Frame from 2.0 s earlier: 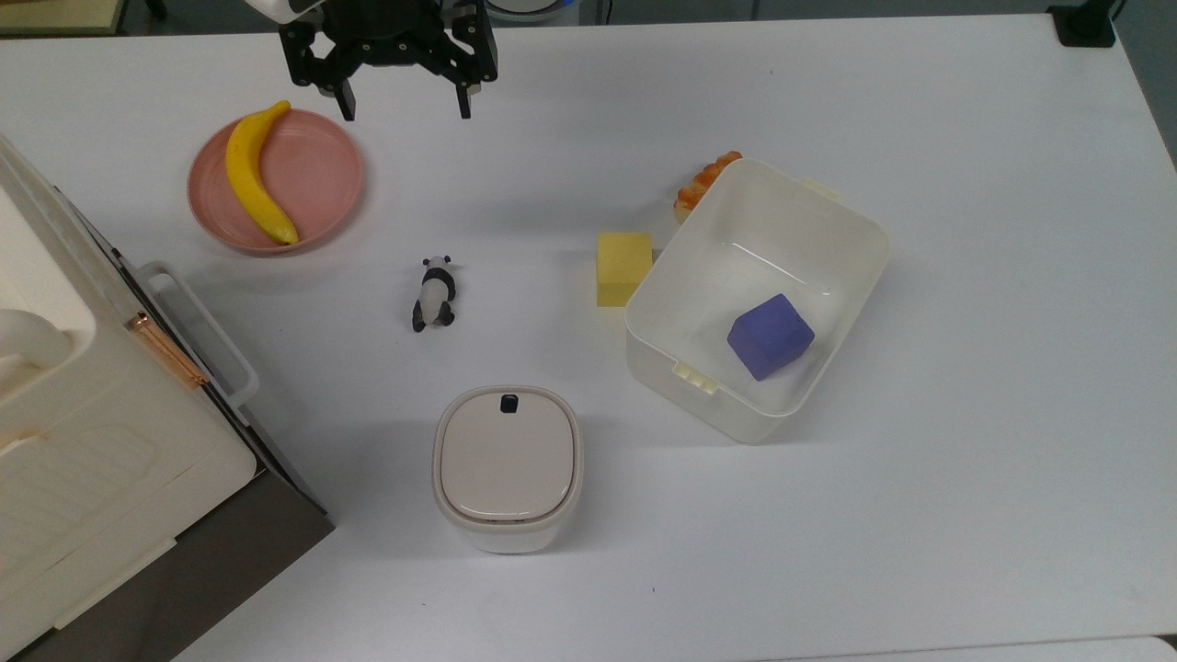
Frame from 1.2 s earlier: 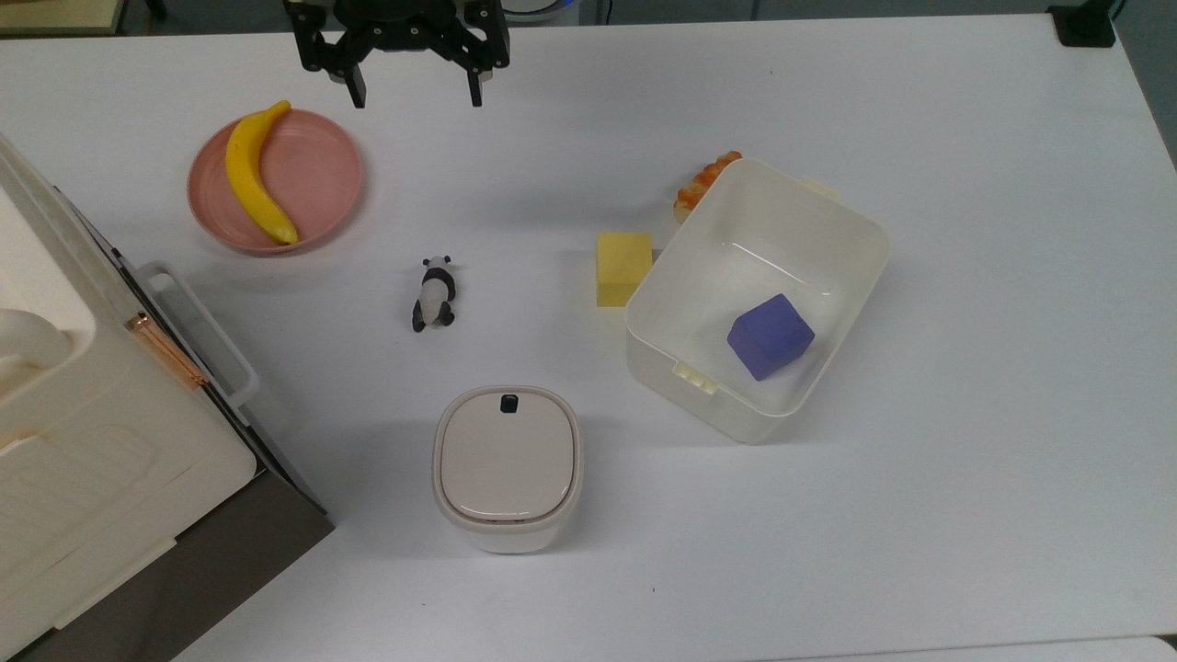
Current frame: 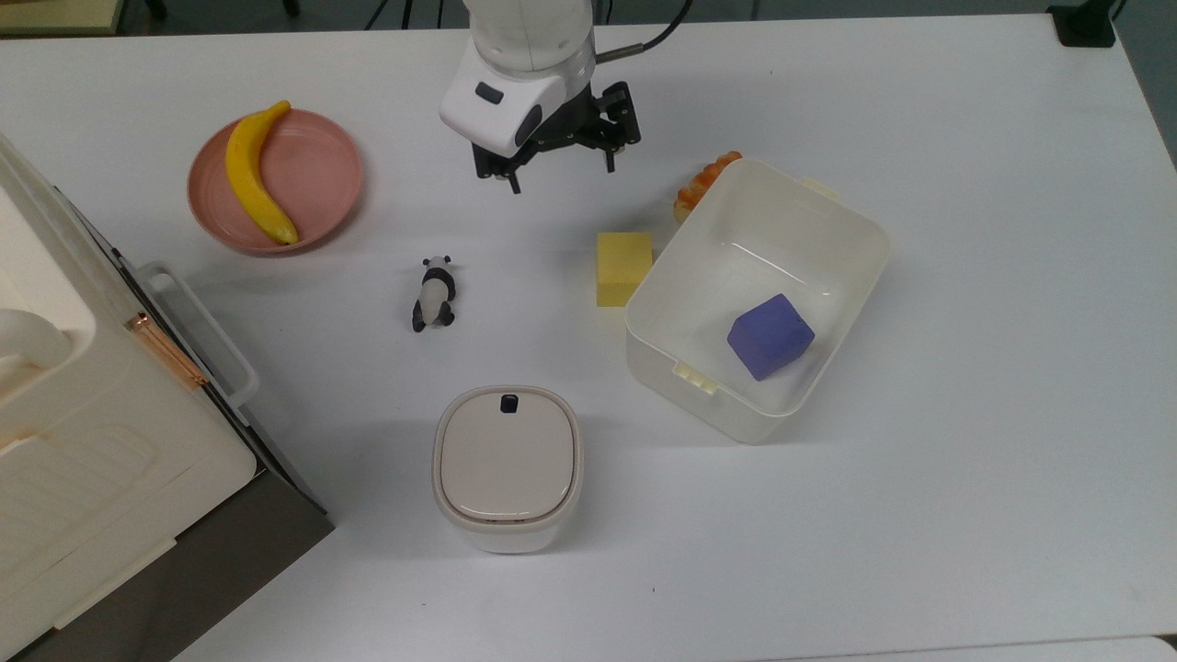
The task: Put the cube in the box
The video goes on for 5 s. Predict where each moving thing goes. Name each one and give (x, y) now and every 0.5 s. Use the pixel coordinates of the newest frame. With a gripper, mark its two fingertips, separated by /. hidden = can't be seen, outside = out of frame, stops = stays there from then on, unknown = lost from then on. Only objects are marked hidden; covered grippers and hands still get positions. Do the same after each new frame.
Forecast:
yellow cube: (623, 269) (623, 269) (623, 269) (624, 269) (612, 257) (591, 220) (688, 242) (708, 303) (699, 329) stops
gripper: (516, 185)/(602, 166) (541, 219)/(623, 199) (546, 232)/(625, 209) (567, 258)/(643, 236) (603, 285)/(654, 270) (533, 207)/(581, 188) (645, 237)/(701, 220) (713, 283)/(790, 264) (681, 273)/(776, 249) (542, 172)/(638, 156) (518, 158)/(614, 144)

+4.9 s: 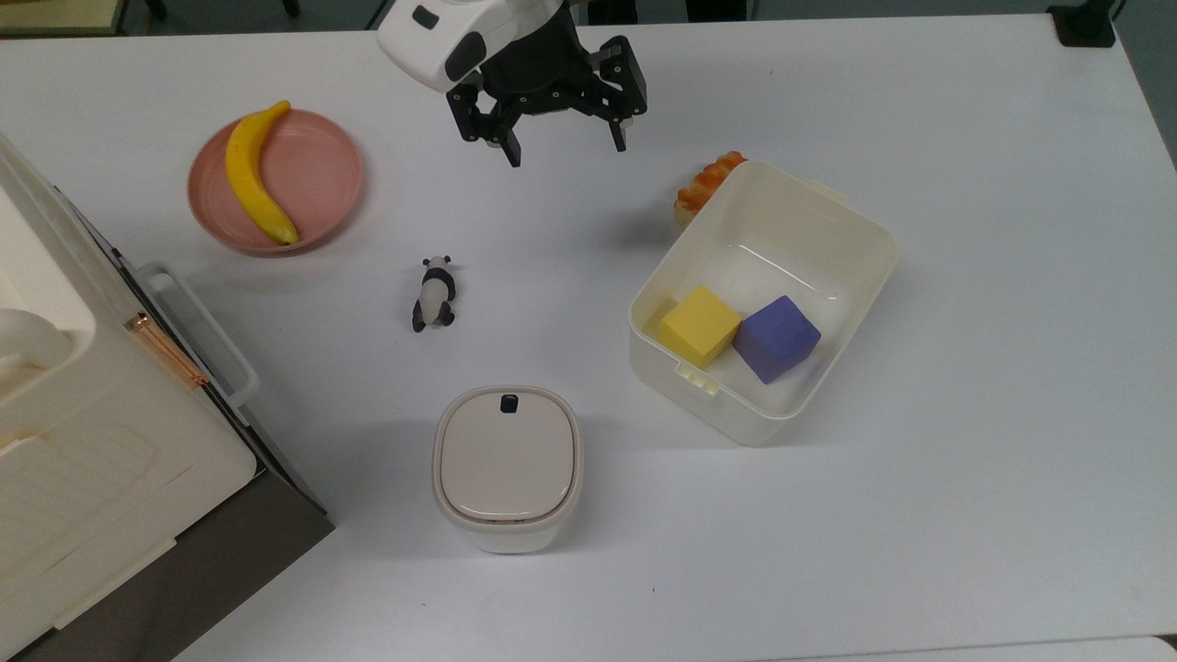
gripper: (520, 158)/(616, 144) (516, 158)/(612, 144) (512, 151)/(607, 138) (513, 128)/(610, 112) (518, 126)/(615, 110) (513, 119)/(611, 103) (512, 115)/(611, 98) (512, 110)/(610, 93) (505, 106)/(604, 89) (495, 105)/(594, 90) (488, 104)/(587, 91)

